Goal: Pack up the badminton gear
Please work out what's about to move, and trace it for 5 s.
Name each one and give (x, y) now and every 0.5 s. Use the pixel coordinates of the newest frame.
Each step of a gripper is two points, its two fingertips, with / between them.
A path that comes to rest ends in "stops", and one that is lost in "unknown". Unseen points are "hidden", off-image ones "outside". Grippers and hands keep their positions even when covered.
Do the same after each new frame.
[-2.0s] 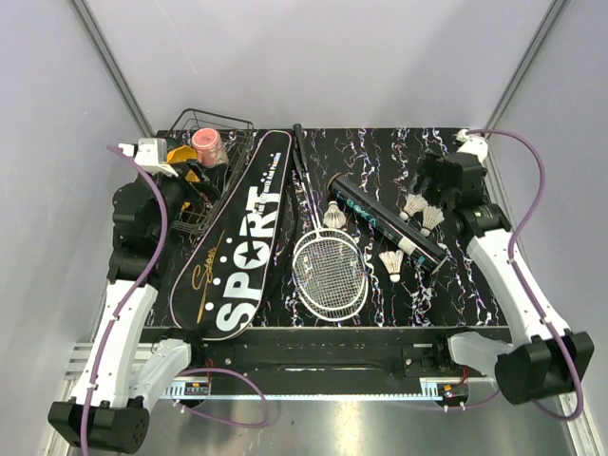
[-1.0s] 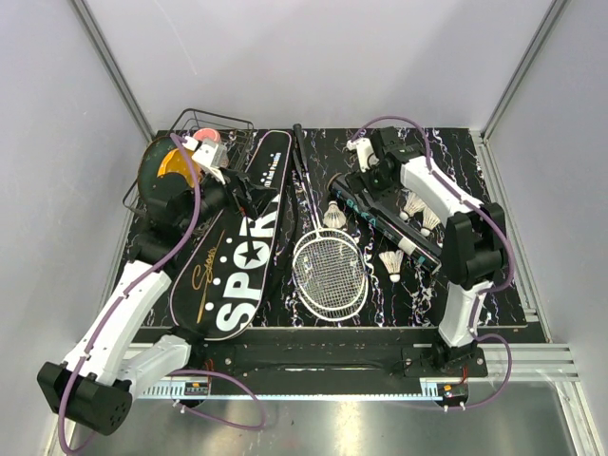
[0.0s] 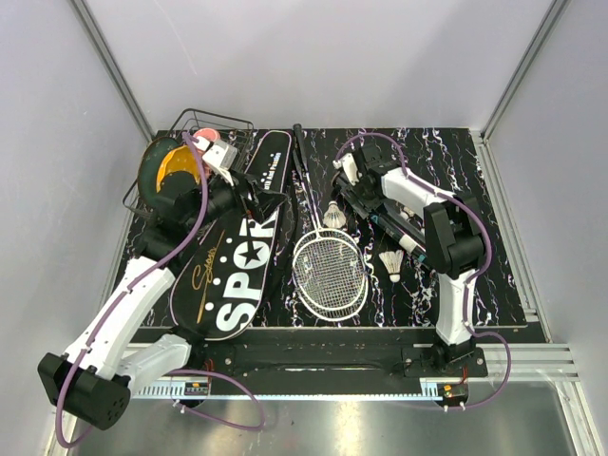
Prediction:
black shuttlecock tube: (388, 223) (398, 196) (369, 156) (318, 174) (305, 187) (299, 195) (297, 202) (296, 209) (299, 213) (304, 210) (298, 207)
clear round tube lid: (337, 180) hidden (378, 52) (354, 94) (350, 110) (346, 118) (352, 134) (358, 149) (366, 157) (375, 154) (406, 145)
left gripper: (287, 197)/(263, 222) (289, 198)/(265, 223) (294, 200)/(270, 223) (297, 199)/(280, 221) (294, 190)/(308, 209) (289, 194)/(309, 211) (285, 199)/(305, 221) (281, 205)/(302, 230) (283, 207)/(304, 235) (286, 206)/(306, 233) (281, 204)/(302, 230)
right gripper: (348, 194)/(364, 212) (357, 164)/(373, 182) (348, 134)/(364, 155) (319, 154)/(341, 170) (310, 166)/(333, 182) (308, 170)/(332, 188) (337, 159)/(354, 174) (363, 150)/(372, 162) (363, 154)/(368, 162) (375, 149)/(378, 154) (410, 135)/(412, 140)

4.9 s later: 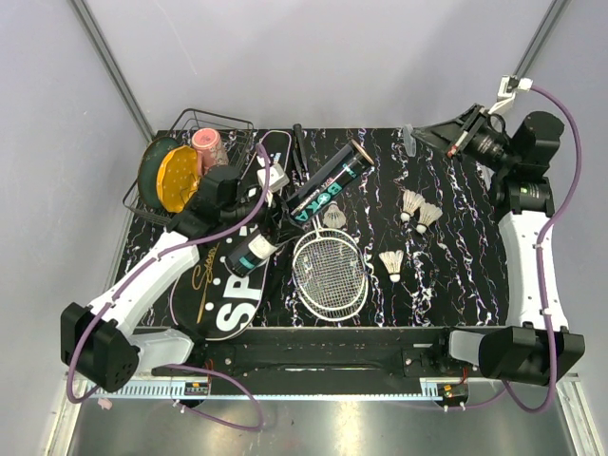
black shuttlecock tube: (300, 208) (282, 196) (263, 185) (259, 182) (262, 184) (281, 197) (292, 210) (286, 215) (282, 219) stops
clear round tube lid: (409, 141) (391, 175) (374, 210) hidden hidden hidden (371, 218) stops
white shuttlecock: (333, 216) (333, 216) (333, 216) (333, 214) (337, 208) (360, 182) (387, 166) (385, 173) (366, 187) (351, 195) hidden
left gripper: (283, 204)/(304, 232) (265, 199)/(291, 220) (246, 194)/(277, 209) (242, 192)/(275, 206) (245, 193)/(276, 208) (263, 200)/(287, 223) (274, 207)/(292, 236) (268, 206)/(284, 239) (265, 209)/(281, 241) stops
right gripper: (412, 131)/(414, 136) (389, 165)/(396, 170) (366, 200)/(377, 204) (351, 207)/(359, 215) (345, 204)/(347, 216) (369, 183)/(371, 190) (397, 171)/(398, 175) (397, 175)/(398, 180) (380, 187)/(381, 192) (357, 190)/(359, 195) (340, 188)/(342, 193)

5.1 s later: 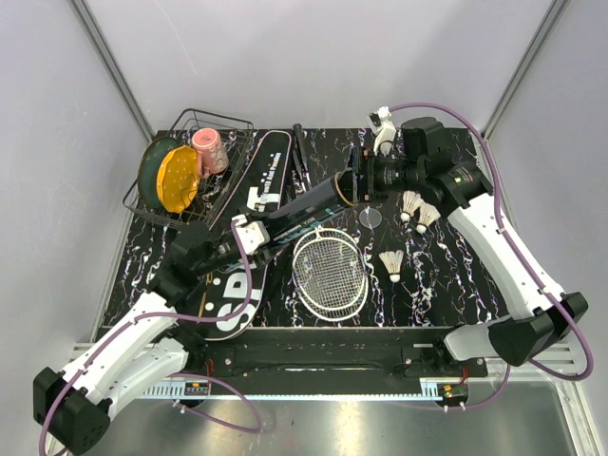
black shuttlecock tube: (285, 219) (275, 197) (267, 190) (267, 190) (271, 193) (279, 199) (287, 210) stops
white shuttlecock: (391, 264) (391, 264) (391, 264) (391, 264) (387, 244) (374, 189) (363, 141) (339, 150) (361, 152) (352, 159) (336, 171)
left gripper: (268, 212)/(286, 241) (253, 198)/(278, 219) (244, 194)/(272, 212) (244, 194)/(272, 212) (247, 196)/(273, 215) (255, 200)/(277, 225) (261, 208)/(280, 236) stops
right gripper: (336, 187)/(338, 193) (401, 168)/(413, 192) (373, 218)/(398, 229) (387, 241)/(409, 252) (390, 231)/(399, 237) (386, 187)/(390, 192) (374, 136)/(376, 139) (353, 152)/(355, 156) (374, 152)/(376, 157) (363, 157)/(365, 161) (341, 171)/(343, 175)

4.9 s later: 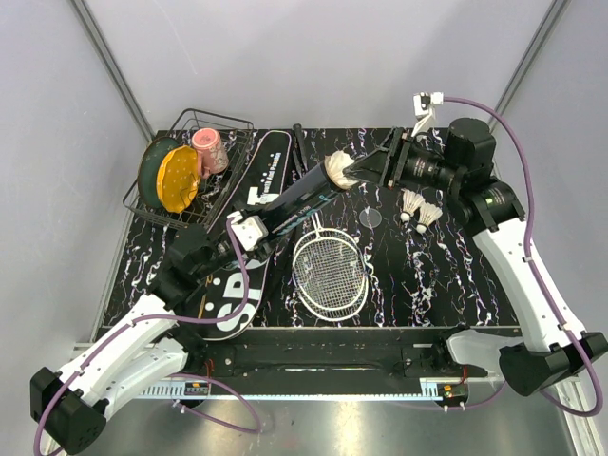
white shuttlecock: (428, 217) (428, 217) (428, 217) (428, 217) (428, 217) (428, 217) (428, 217) (432, 195) (410, 174) (380, 171) (351, 168)
right gripper: (343, 170)/(345, 174) (326, 175)/(328, 181) (325, 179)/(328, 186) (383, 158)/(392, 179) (433, 170)/(452, 192) (444, 183)/(457, 208) (437, 202)/(445, 217) (444, 191)/(448, 198) (423, 175)/(426, 179) (392, 167)/(395, 171) (361, 159)/(364, 164)

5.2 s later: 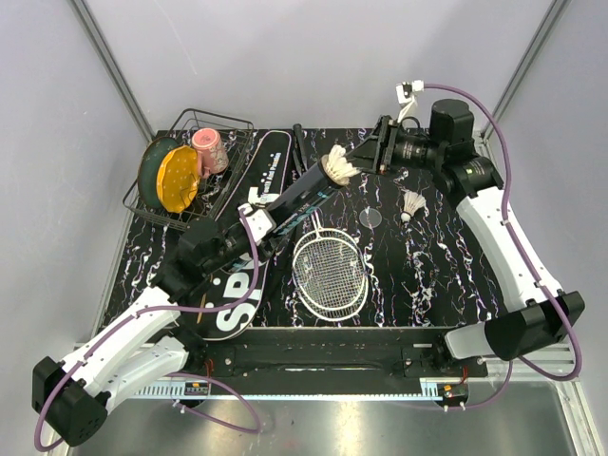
white shuttlecock: (411, 204) (411, 204) (411, 204) (411, 204) (411, 204) (411, 204) (406, 204) (397, 181) (380, 151) (354, 156) (332, 170)
right gripper: (346, 156)/(349, 161) (328, 167)/(331, 172) (325, 172)/(328, 178) (369, 164)/(380, 176) (425, 163)/(443, 186) (427, 184)/(438, 206) (420, 196)/(424, 204) (412, 179)/(414, 183) (394, 142)/(396, 146) (362, 146)/(364, 150) (337, 165)/(339, 168)

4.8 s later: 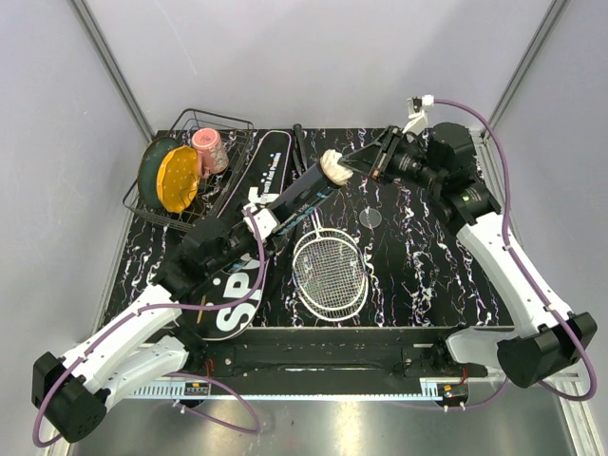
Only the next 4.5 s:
right gripper: (338, 161)/(340, 164) (328, 171)/(330, 176) (323, 176)/(328, 184) (357, 171)/(372, 192) (360, 179)/(374, 186) (357, 205)/(376, 206) (358, 216)/(374, 215) (361, 219)/(377, 217) stops

